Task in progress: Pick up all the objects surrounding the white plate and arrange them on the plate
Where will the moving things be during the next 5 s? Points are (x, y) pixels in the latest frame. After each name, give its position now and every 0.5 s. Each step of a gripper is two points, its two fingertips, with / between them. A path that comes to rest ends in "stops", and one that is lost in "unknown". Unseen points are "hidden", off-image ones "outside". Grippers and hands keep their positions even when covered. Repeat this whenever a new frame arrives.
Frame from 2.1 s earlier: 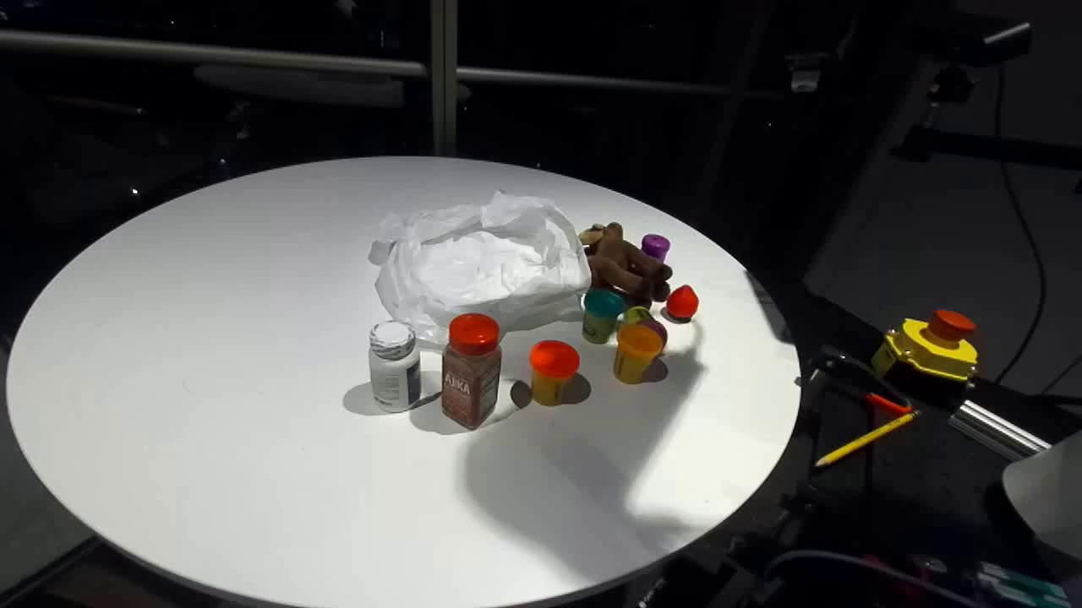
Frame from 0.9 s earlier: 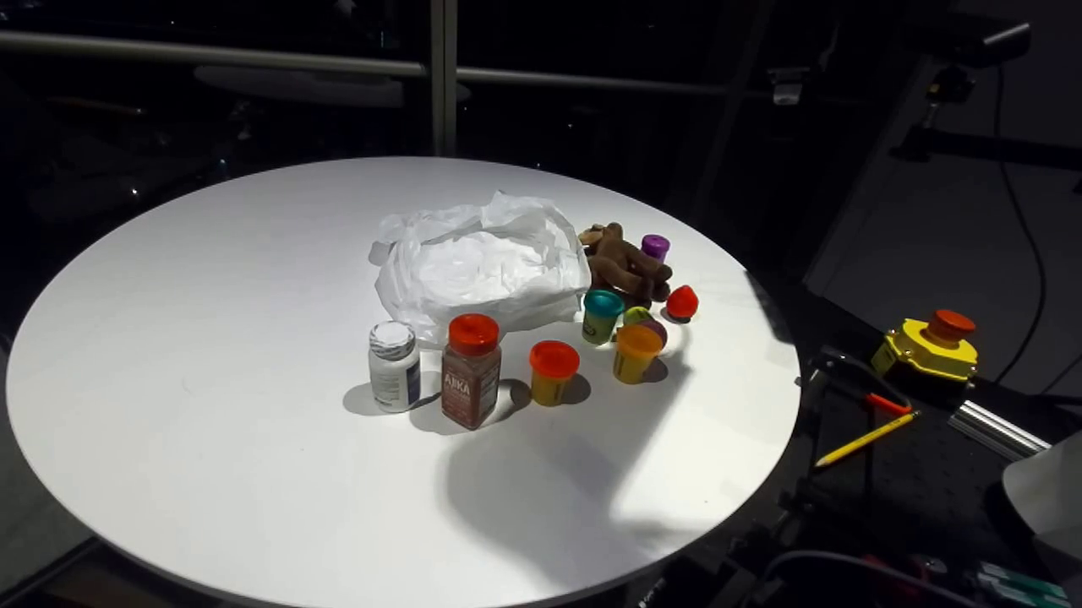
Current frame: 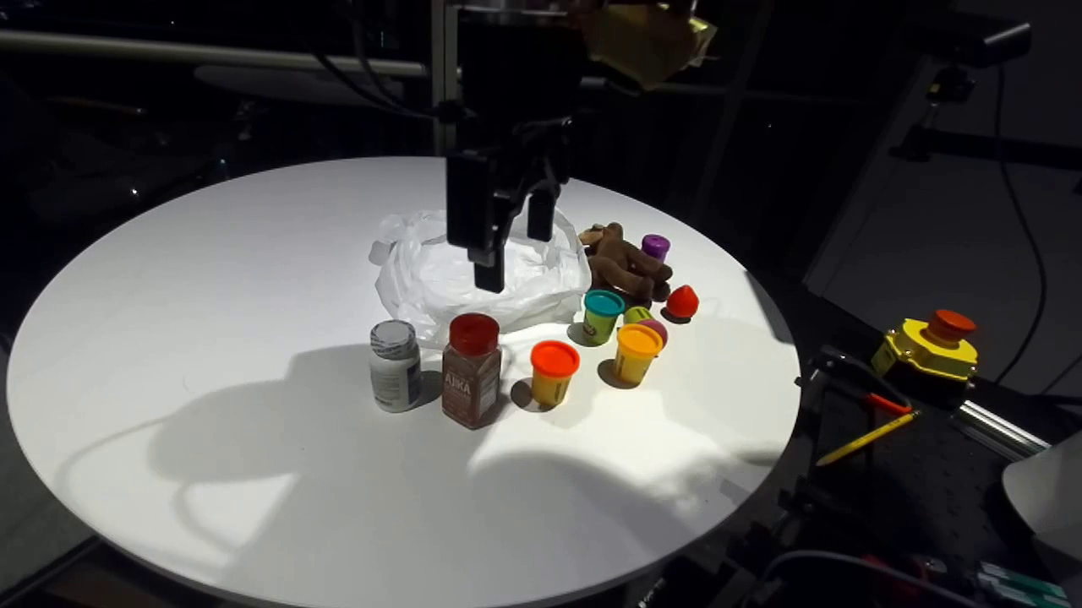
white pill bottle: (396, 367) (396, 367) (396, 367) (393, 354) (380, 273) (400, 174) (447, 219) (453, 232) (453, 233) (453, 233) hidden
gripper: (538, 237)/(494, 285) (451, 277)/(404, 332) (420, 303)/(378, 359) (407, 326)/(387, 356) (380, 235)/(354, 255) (423, 144)/(396, 153) (466, 199)/(442, 207) (469, 199)/(429, 210) (445, 153)/(383, 162) (463, 204)/(395, 228) (527, 310)/(474, 359)

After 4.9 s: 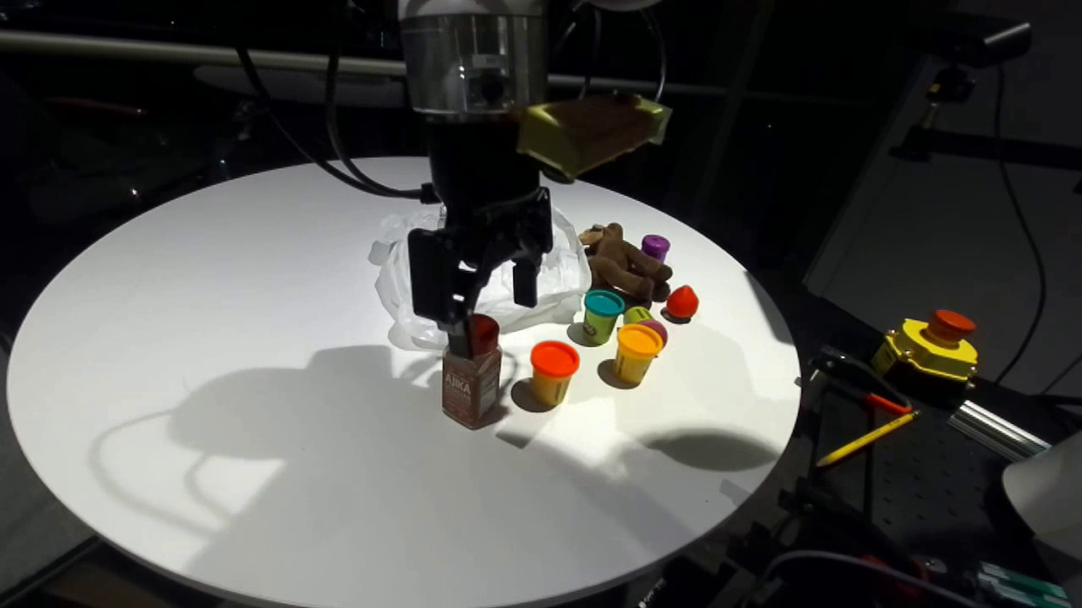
spice jar with red cap: (472, 372) (472, 372) (472, 372) (476, 365) (438, 306) (416, 219) (416, 224) (417, 236) (429, 235) (435, 240) (437, 241)
gripper: (521, 301)/(466, 349) (513, 325)/(462, 375) (503, 308)/(457, 357) (492, 331)/(468, 358) (456, 272)/(425, 292) (432, 182)/(394, 190) (446, 232)/(414, 241) (431, 221)/(398, 228) (446, 211)/(414, 218) (458, 205)/(412, 214) (507, 177)/(439, 183)

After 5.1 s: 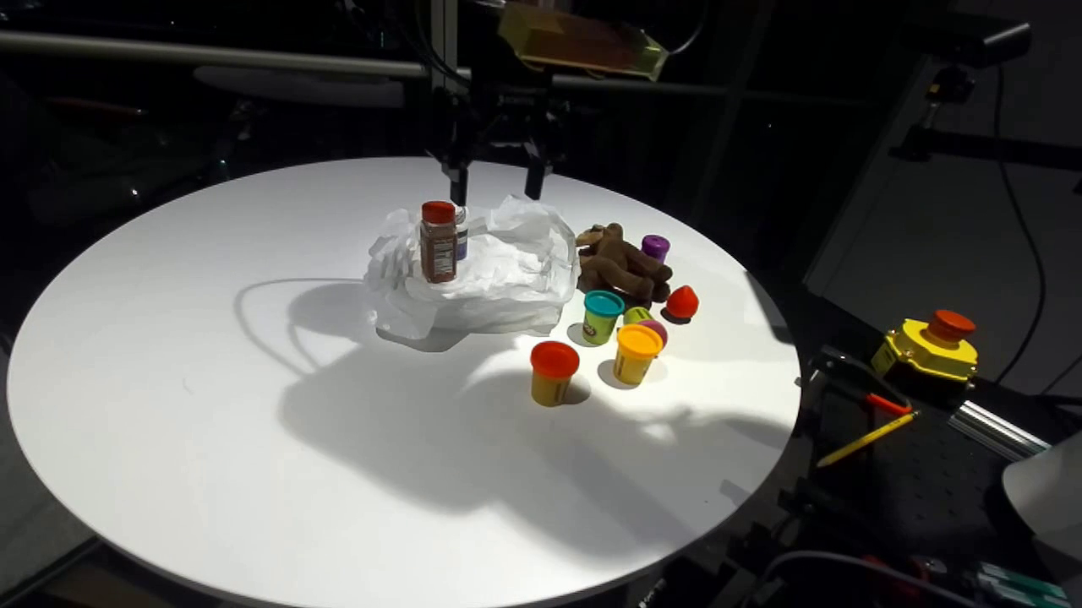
yellow tub with red lid: (553, 373) (553, 373) (553, 373) (553, 373) (550, 361) (527, 313) (484, 266) (453, 244) (448, 274) (444, 282) (443, 285)
gripper: (529, 195)/(461, 202) (629, 320)/(571, 347) (606, 384)/(550, 426) (584, 360)/(529, 404) (571, 360)/(535, 388) (539, 289)/(504, 307) (477, 201)/(436, 211) (474, 247)/(439, 256) (467, 272)/(432, 279) (483, 243)/(419, 255) (567, 211)/(500, 229)

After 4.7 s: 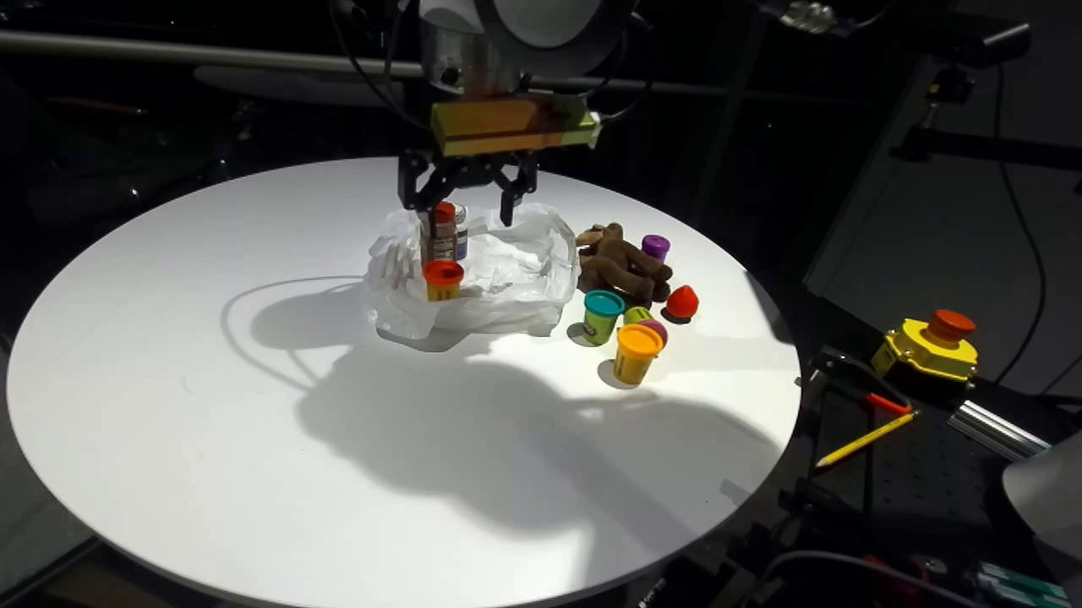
green tub with teal lid: (600, 316) (600, 316) (600, 316) (600, 316) (600, 316) (601, 306) (602, 246) (549, 179) (517, 203) (501, 222) (496, 239)
gripper: (501, 222)/(434, 234) (609, 226)/(547, 248) (666, 269)/(619, 302) (643, 286)/(607, 323) (618, 290)/(582, 324) (610, 310)/(585, 333) (606, 246)/(586, 259) (555, 171)/(528, 176) (521, 210)/(495, 216) (510, 226)/(487, 234) (509, 228)/(482, 239)

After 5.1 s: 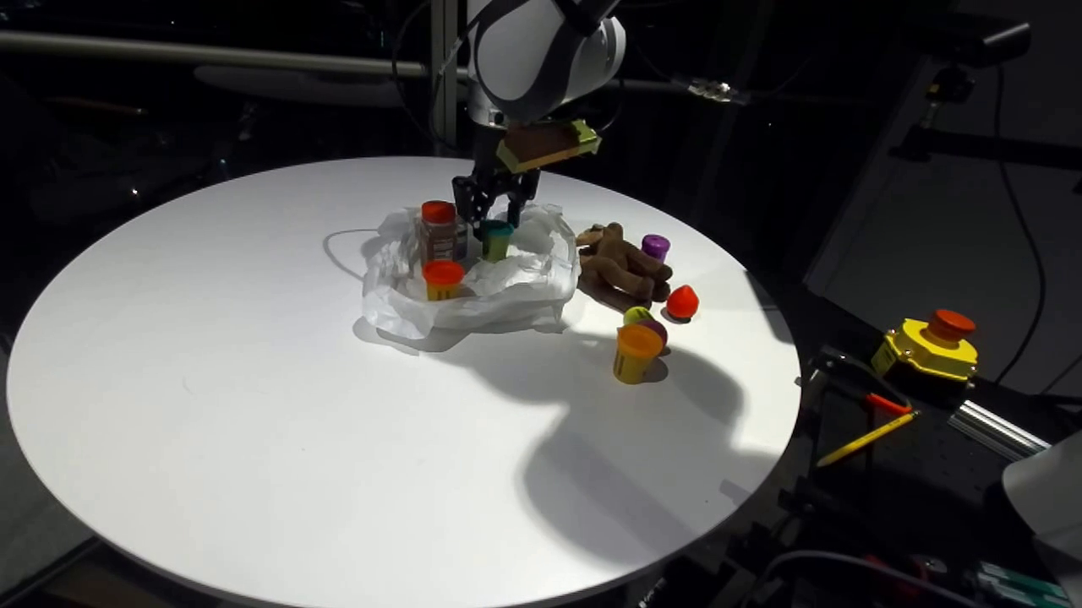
yellow tub with orange lid: (636, 355) (636, 355) (636, 355) (636, 355) (636, 355) (636, 355) (635, 355) (617, 310) (576, 258) (524, 227) (527, 234)
gripper: (511, 225)/(481, 237) (539, 184)/(498, 199) (605, 200)/(558, 210) (653, 284)/(607, 301) (660, 321)/(616, 351) (664, 324)/(619, 356) (652, 341)/(620, 364) (646, 322)/(617, 338) (573, 204)/(536, 208) (539, 218)/(505, 223) (541, 230)/(511, 235)

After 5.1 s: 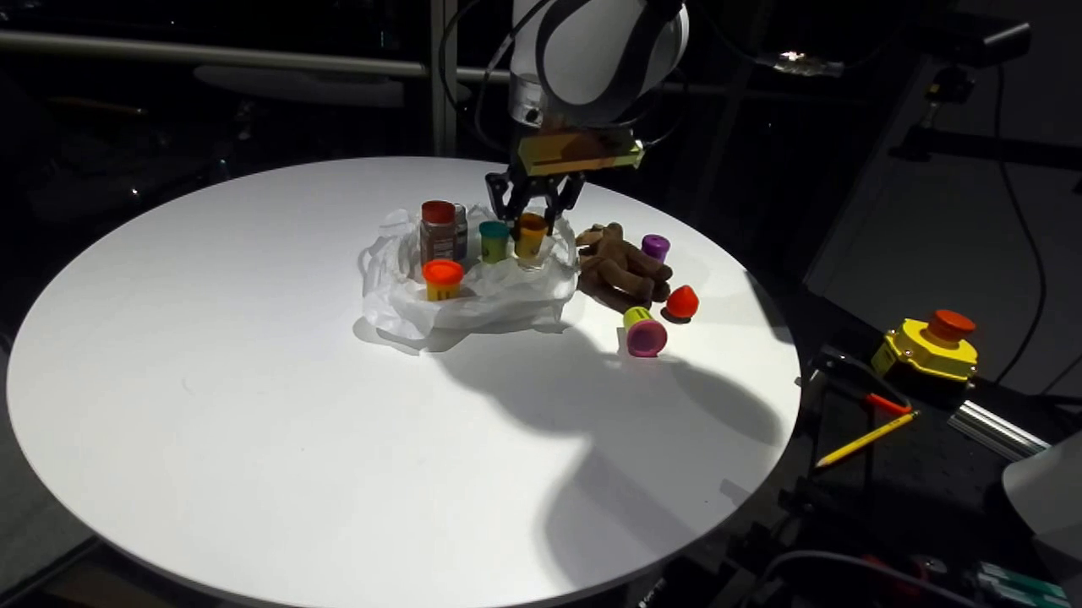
yellow tub with pink lid: (644, 331) (644, 331) (644, 331) (644, 331) (644, 331) (642, 328) (623, 309) (565, 281) (513, 259) (496, 280) (478, 300)
gripper: (545, 231)/(515, 237) (552, 222)/(510, 226) (582, 170)/(524, 164) (652, 237)/(589, 236) (671, 313)/(609, 319) (658, 330)/(612, 335) (640, 295)/(610, 295) (586, 231)/(554, 226) (523, 256)/(493, 251) (490, 277)/(462, 272) (493, 279)/(451, 273)

